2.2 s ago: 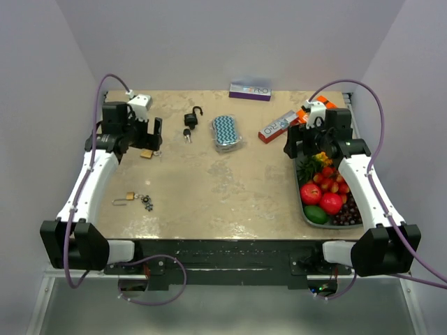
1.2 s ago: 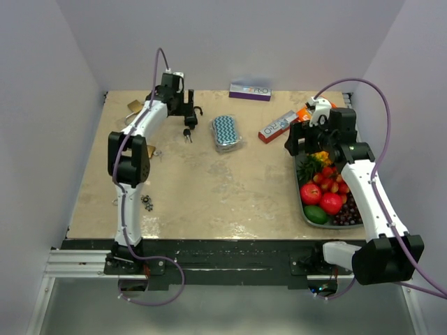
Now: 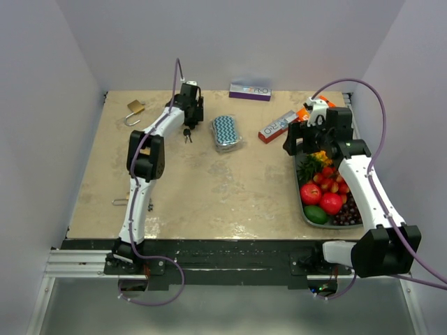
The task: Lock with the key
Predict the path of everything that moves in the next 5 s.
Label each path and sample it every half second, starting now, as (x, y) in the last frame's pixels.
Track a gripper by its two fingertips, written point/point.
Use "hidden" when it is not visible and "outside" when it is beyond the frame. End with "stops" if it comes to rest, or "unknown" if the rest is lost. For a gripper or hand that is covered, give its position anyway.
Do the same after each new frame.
black padlock: (193, 117) (191, 115) (189, 111) (186, 121) (186, 129) (186, 130) (188, 129) (193, 128) (217, 130) (213, 154) (214, 169)
black-headed keys on a ring: (188, 134) (187, 135) (187, 132) (186, 140) (190, 143) (191, 143) (192, 143) (195, 143) (231, 145) (238, 169) (239, 179)
robot's left gripper: (182, 117)/(198, 118) (180, 124)/(193, 122) (181, 115)/(193, 108) (178, 130)/(187, 119) (183, 135)/(190, 122) (185, 134)/(192, 121) (187, 134)/(192, 121) (179, 134)/(189, 114) (160, 128)/(175, 125) (181, 149)/(188, 177) (193, 146)/(198, 170)
robot's right gripper: (284, 146)/(307, 141) (279, 140)/(300, 135) (250, 121)/(270, 123) (196, 130)/(218, 131) (180, 130)/(203, 131) (180, 132)/(200, 133) (186, 128)/(191, 128) (188, 131)/(195, 131) (216, 130)/(220, 130) (222, 161)/(222, 157) (222, 173)/(222, 170)

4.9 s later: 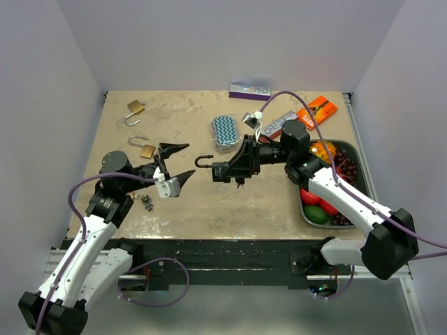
black padlock: (214, 169) (214, 169) (214, 169) (216, 165) (219, 173) (222, 176) (224, 175) (225, 174) (225, 174) (225, 174) (222, 172)
robot's left gripper: (188, 144)/(195, 169) (201, 152)/(203, 164) (204, 158)/(204, 160) (207, 162)/(207, 164) (209, 173)/(209, 175) (211, 178)/(211, 180) (213, 177)/(213, 179) (215, 176)/(215, 178) (216, 176)/(216, 178) (216, 177)/(216, 179) (213, 174)/(213, 176)
robot's right gripper: (222, 173)/(222, 169) (221, 172)/(220, 169) (219, 172)/(219, 169) (220, 172)/(222, 159) (236, 178)/(239, 154) (232, 193)/(230, 170) (229, 193)/(228, 177) (227, 187)/(226, 178) (226, 188)/(225, 179) stops

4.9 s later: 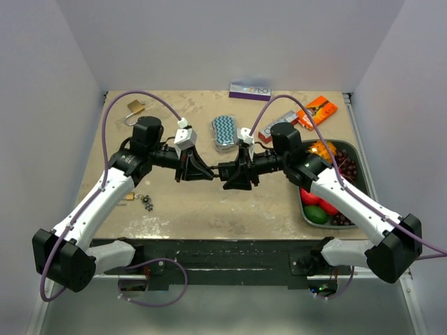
robot's left gripper: (214, 174)/(214, 176) (213, 174)/(212, 176) (212, 173)/(212, 175) (216, 171)/(216, 173) (217, 171)/(216, 173) (216, 175)/(216, 177) (205, 167)/(204, 178) (207, 167)/(206, 176) (213, 170)/(212, 176) (213, 174)/(212, 176) (220, 176)/(220, 178)
robot's right gripper: (223, 186)/(223, 179) (225, 188)/(224, 176) (226, 178)/(226, 170) (223, 181)/(222, 174) (223, 181)/(222, 174) (223, 184)/(223, 177) (222, 176)/(223, 170) (222, 176)/(222, 171) (221, 178)/(221, 173) (222, 180)/(221, 174) (223, 183)/(222, 177)

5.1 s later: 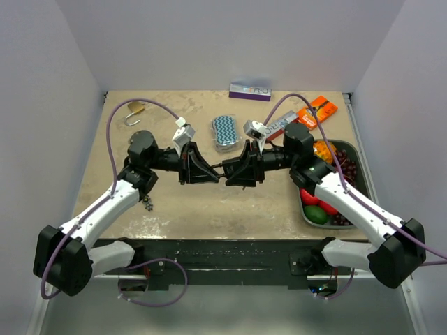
black padlock: (225, 168) (225, 172) (224, 173) (223, 176) (223, 180) (226, 180) (231, 181) (229, 179) (230, 178) (230, 177) (227, 169)
robot's left gripper: (221, 177)/(221, 179) (222, 184)/(221, 185) (222, 184)/(221, 186) (228, 194)/(228, 195) (227, 191)/(227, 193) (227, 190)/(227, 192) (230, 190)/(230, 191) (227, 188)/(227, 190) (228, 186)/(228, 188) (228, 187)/(228, 188) (207, 168)/(206, 182)
robot's right gripper: (223, 184)/(222, 177) (220, 189)/(219, 183) (219, 189)/(218, 183) (220, 199)/(219, 193) (225, 206)/(222, 188) (229, 201)/(227, 179) (233, 195)/(230, 175) (238, 194)/(236, 182) (235, 193)/(234, 185) (234, 192)/(234, 185) (231, 181)/(231, 176)

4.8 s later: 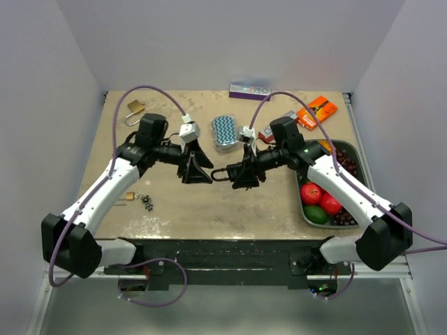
black padlock: (228, 172) (226, 163) (223, 167) (224, 169) (225, 174) (225, 174) (224, 170) (222, 166) (221, 165) (214, 166) (215, 168)
black-headed keys on a ring: (248, 181) (249, 176) (246, 179) (247, 180) (247, 184) (245, 185) (243, 183) (240, 182) (239, 181) (230, 177) (231, 181)
robot's left gripper: (214, 167)/(213, 181) (207, 169)/(207, 179) (211, 167)/(210, 171) (216, 173)/(216, 174) (220, 178)/(220, 180) (217, 174)/(216, 175) (219, 159)/(219, 160) (218, 156)/(218, 157) (219, 160)/(219, 161) (210, 159)/(210, 160) (211, 162)/(211, 162)
robot's right gripper: (232, 186)/(232, 180) (228, 177)/(228, 172) (225, 181)/(224, 175) (224, 184)/(223, 178) (224, 189)/(222, 184) (224, 189)/(223, 183) (222, 183)/(223, 178) (219, 180)/(221, 175) (218, 183)/(219, 178) (231, 180)/(233, 171) (229, 178)/(230, 173)

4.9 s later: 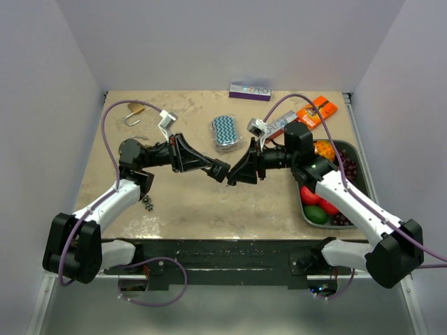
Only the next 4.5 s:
black padlock: (214, 168) (216, 168) (198, 137) (198, 141) (205, 164) (211, 173) (219, 173) (223, 174) (223, 174) (234, 176)
black-headed keys on a ring: (231, 180) (233, 185) (251, 183) (262, 173) (265, 163) (263, 163) hidden hidden hidden hidden
robot's left gripper: (211, 161)/(211, 162) (211, 162)/(211, 162) (189, 124)/(189, 124) (191, 135)/(192, 135) (205, 162)/(205, 163) (209, 170)/(209, 171) (218, 169)/(219, 169) (221, 167)/(222, 167) (222, 167)/(222, 167) (183, 141)/(193, 138)
robot's right gripper: (229, 178)/(230, 171) (230, 178)/(230, 178) (246, 177)/(246, 177) (263, 165)/(263, 165) (264, 161)/(265, 161) (257, 155)/(270, 152) (224, 178)/(236, 160) (220, 187)/(231, 170) (220, 183)/(229, 170) (232, 179)/(242, 171)

